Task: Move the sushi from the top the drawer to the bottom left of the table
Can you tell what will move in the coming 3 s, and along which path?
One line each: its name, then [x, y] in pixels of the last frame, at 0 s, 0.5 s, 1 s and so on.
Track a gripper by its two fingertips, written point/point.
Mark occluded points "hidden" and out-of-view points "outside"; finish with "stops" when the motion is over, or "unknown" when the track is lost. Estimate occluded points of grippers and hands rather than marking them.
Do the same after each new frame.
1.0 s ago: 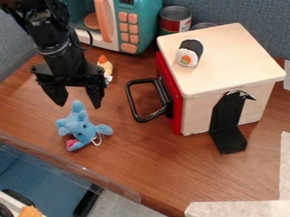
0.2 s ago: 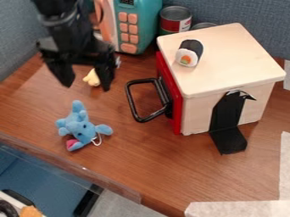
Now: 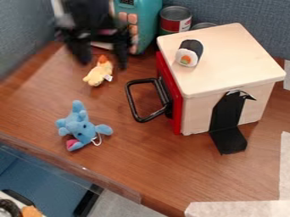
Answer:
toy sushi roll: [189, 53] [189, 53] [189, 53] [149, 38] [108, 40] [65, 67] [22, 93]
black robot gripper: [85, 64]/[124, 69] [151, 42]/[190, 46] [166, 52]/[203, 58] [132, 41]/[163, 44] [94, 45]/[122, 46] [53, 71]/[78, 72] [11, 98]/[34, 97]

